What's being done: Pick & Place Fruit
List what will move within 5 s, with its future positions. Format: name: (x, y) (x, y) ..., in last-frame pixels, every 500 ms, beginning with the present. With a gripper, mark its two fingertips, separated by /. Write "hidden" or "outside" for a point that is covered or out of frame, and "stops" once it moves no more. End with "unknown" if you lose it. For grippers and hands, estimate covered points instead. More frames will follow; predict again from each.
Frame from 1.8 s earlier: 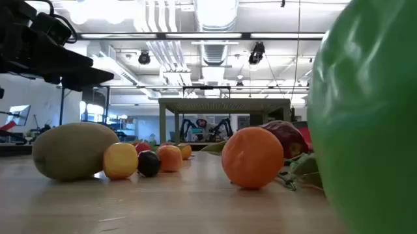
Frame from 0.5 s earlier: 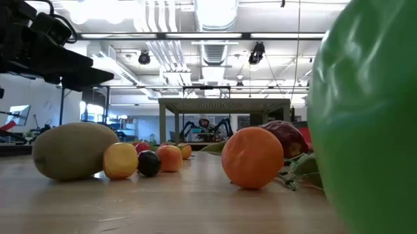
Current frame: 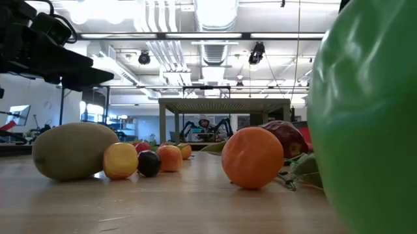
robot's right gripper: outside outside (286, 17)/(286, 17) (282, 40)/(282, 40) (301, 66)/(301, 66) (322, 88)/(322, 88) (317, 105)/(323, 105) (324, 107)/(334, 106) (307, 106)/(314, 107) (300, 112)/(304, 113) (300, 120)/(301, 120)

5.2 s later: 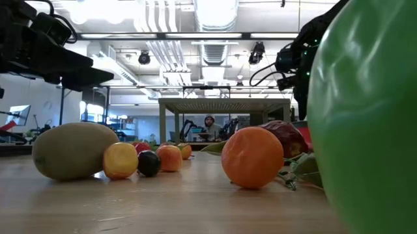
red colander with grey rim: (323, 138) (323, 138) (323, 138) (323, 138) (323, 138) (323, 138) (323, 138) (323, 138) (323, 138) (323, 136) (322, 127)
robot's right gripper: (301, 121)/(300, 120) (305, 130)/(303, 130) (308, 125)/(306, 124) (306, 123)/(303, 122) (302, 127)/(300, 126) (303, 128)/(301, 126) (301, 126)/(297, 124) (303, 132)/(299, 130) (304, 129)/(303, 128) (311, 127)/(310, 127) (313, 111)/(313, 110)

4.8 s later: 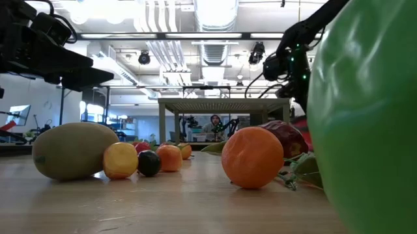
red colander with grey rim: (323, 133) (321, 117) (314, 92) (280, 61) (258, 47) (254, 59) (251, 75) (247, 80) stops
robot's right gripper: (312, 120)/(311, 120) (315, 97)/(315, 97) (321, 72)/(321, 71) (303, 45)/(303, 45) (279, 44)/(280, 44) (273, 56)/(273, 56) (270, 67)/(271, 67) (267, 78)/(267, 78) (267, 79)/(268, 81) (267, 78)/(270, 82) (270, 75)/(275, 79)

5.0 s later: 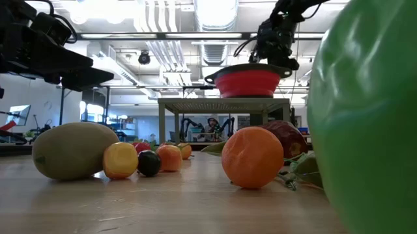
robot's right gripper: (270, 75)/(275, 79) (265, 43)/(268, 48) outside outside outside outside (248, 22)/(248, 22) (272, 23)/(272, 23) (291, 24)/(291, 24) outside (333, 1)/(333, 1)

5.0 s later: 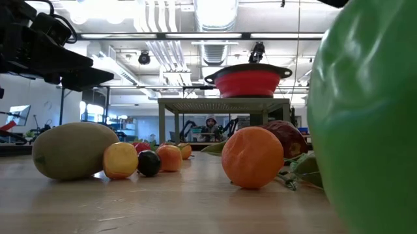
robot's right gripper: (333, 1)/(333, 1) (368, 7)/(368, 7) (388, 13)/(371, 29) outside/(389, 81) outside/(350, 85) outside/(355, 123) outside/(354, 147) outside/(369, 174) outside/(371, 168) outside/(385, 166) outside/(378, 139)

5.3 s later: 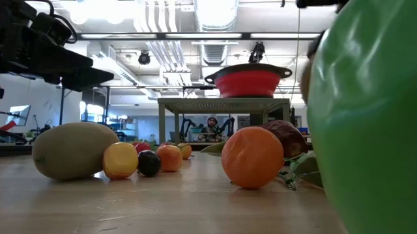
brown kiwi fruit: (325, 83) (296, 69) (267, 56) (250, 48) hidden hidden hidden hidden hidden hidden hidden
robot's right gripper: (375, 92)/(345, 102) (287, 23)/(279, 34) (253, 28)/(255, 33) (250, 66)/(255, 70) (250, 83)/(256, 86) (249, 82)/(257, 85) (252, 58)/(259, 63) (262, 34)/(264, 39) (289, 68)/(290, 69) (291, 99)/(291, 99) (290, 121)/(293, 122)

